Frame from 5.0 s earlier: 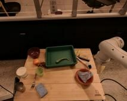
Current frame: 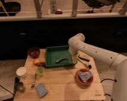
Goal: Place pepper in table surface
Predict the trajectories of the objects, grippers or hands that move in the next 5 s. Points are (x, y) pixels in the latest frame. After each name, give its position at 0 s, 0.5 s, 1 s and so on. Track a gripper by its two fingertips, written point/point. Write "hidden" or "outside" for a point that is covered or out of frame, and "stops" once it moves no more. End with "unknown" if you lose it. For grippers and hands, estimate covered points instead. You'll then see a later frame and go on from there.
green pepper: (62, 60) (62, 60) (62, 60) (62, 61) (62, 61) (62, 62) (62, 62) (62, 62) (62, 63) stops
robot's right gripper: (74, 63)/(69, 52) (72, 63)/(67, 52) (70, 63)/(66, 52) (69, 63)/(65, 52) (68, 63)/(64, 53) (67, 64)/(63, 54) (67, 65)/(64, 55) (68, 65)/(64, 56) (67, 65)/(65, 57) (67, 62)/(66, 60) (67, 59)/(67, 58)

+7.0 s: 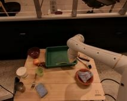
robot's right gripper: (72, 64)/(69, 60) (68, 62)/(63, 52) (66, 62)/(62, 52) (66, 63)/(62, 53) (66, 62)/(63, 52) (65, 62)/(62, 52) (64, 64)/(61, 53) (64, 65)/(61, 55) (64, 66)/(62, 58) (64, 63)/(63, 61) (64, 62)/(64, 61)

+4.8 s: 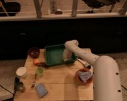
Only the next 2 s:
green pepper: (62, 61) (62, 61) (62, 60) (62, 59) (63, 58)
robot's right gripper: (64, 62)/(64, 61) (64, 62)/(64, 61) (64, 60)/(63, 60) (64, 59)/(64, 59) (65, 58)/(65, 57)

